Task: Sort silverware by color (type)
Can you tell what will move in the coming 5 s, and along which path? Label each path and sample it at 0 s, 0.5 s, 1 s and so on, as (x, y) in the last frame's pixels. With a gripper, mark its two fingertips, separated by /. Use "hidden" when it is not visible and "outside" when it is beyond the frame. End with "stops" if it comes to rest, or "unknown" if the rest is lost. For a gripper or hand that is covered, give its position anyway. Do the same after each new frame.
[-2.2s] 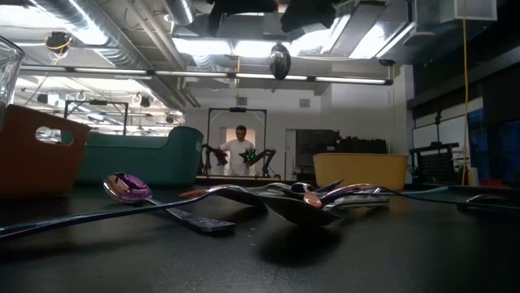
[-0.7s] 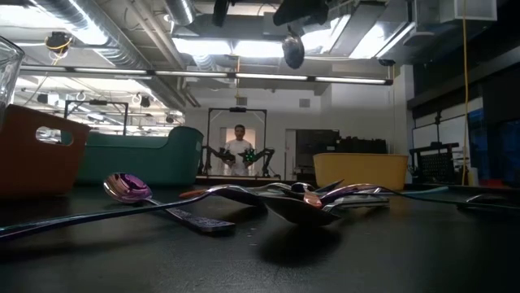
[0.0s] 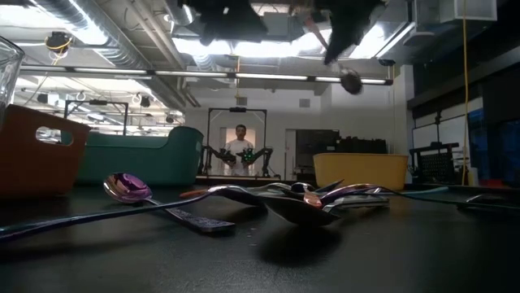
spoon with orange handle: (333, 59) (357, 91) (366, 122) (354, 149) (353, 164) hidden hidden hidden hidden hidden hidden
robot's left gripper: (262, 39)/(267, 32) (254, 50)/(259, 43) stops
robot's right gripper: (326, 65)/(326, 65) (355, 97)/(355, 97) (361, 129)/(361, 129) (349, 158)/(349, 158) (353, 175)/(353, 175) (351, 177)/(351, 177) (350, 177)/(350, 177) (347, 177)/(348, 176) (354, 175)/(354, 174) (351, 148)/(351, 147) (336, 112)/(336, 112)

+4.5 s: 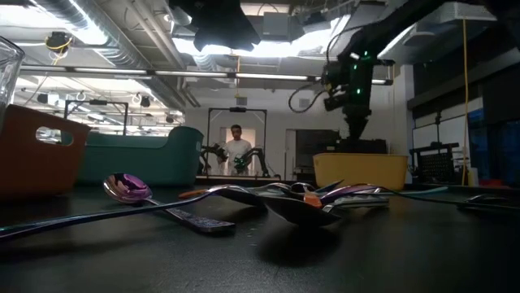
robot's left gripper: (254, 49)/(259, 42) (254, 49)/(259, 43) (249, 51)/(253, 44) (243, 51)/(246, 44) (239, 51)/(241, 44) (220, 34)/(219, 25) (169, 22)/(164, 13) (165, 18)/(160, 9) stops
robot's right gripper: (351, 145)/(351, 145) (335, 110)/(334, 110) (322, 92)/(320, 92) (304, 65)/(301, 67) (285, 38)/(282, 40) (257, 41)/(254, 44) (237, 114)/(234, 115) (234, 169)/(232, 168) (237, 185)/(235, 183) (238, 191)/(236, 189) (239, 189)/(237, 188)

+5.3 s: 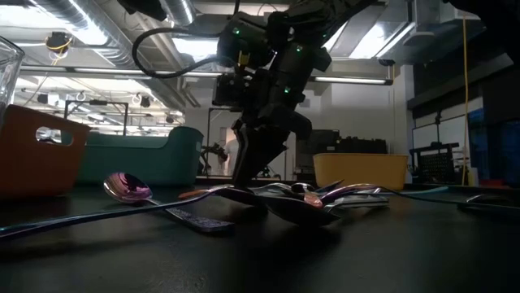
utensil with orange handle: (240, 190) (240, 190) (240, 190) (242, 191) (244, 191) (244, 190) (243, 183) (242, 152) (249, 116) (274, 95) (308, 84)
robot's right gripper: (237, 186)/(235, 185) (235, 183)/(233, 181) (236, 183)/(233, 181) (249, 198)/(246, 196) (249, 198)/(247, 196) (248, 197)/(248, 197) (249, 192)/(249, 192) (242, 155)/(242, 155) (250, 126)/(250, 126) (275, 83)/(275, 84) (311, 67)/(311, 67)

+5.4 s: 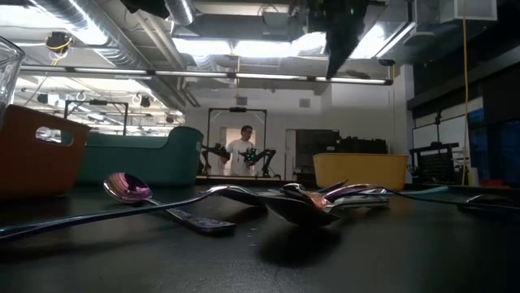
robot's left gripper: (168, 16)/(163, 7) (169, 16)/(164, 6) (172, 18)/(168, 10) (174, 22)/(172, 14) stops
robot's right gripper: (327, 80)/(327, 80) (338, 133)/(338, 133) (347, 165)/(347, 165) (354, 177)/(354, 177) stops

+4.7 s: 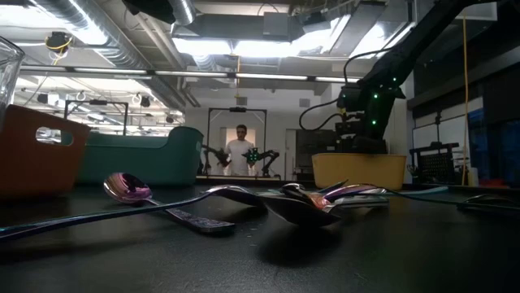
robot's right gripper: (355, 177)/(356, 176) (354, 169)/(355, 168) (351, 141)/(352, 140) (335, 120)/(335, 120) (322, 108)/(320, 109) (302, 84)/(299, 85) (297, 74)/(294, 76) stops

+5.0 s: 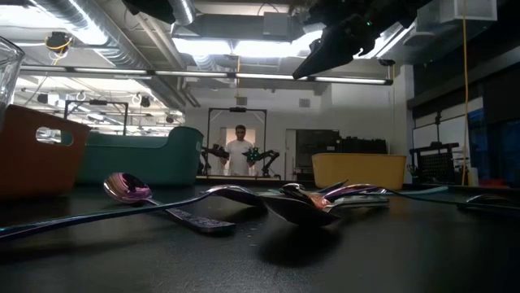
robot's left gripper: (174, 22)/(172, 14) (184, 13)/(182, 5) (213, 28)/(213, 21) (243, 50)/(245, 43) (260, 83)/(264, 77) (249, 91)/(259, 74) (232, 94)/(242, 75) (220, 157)/(230, 146) (208, 177)/(217, 168) (201, 177)/(209, 168) (203, 187)/(211, 180)

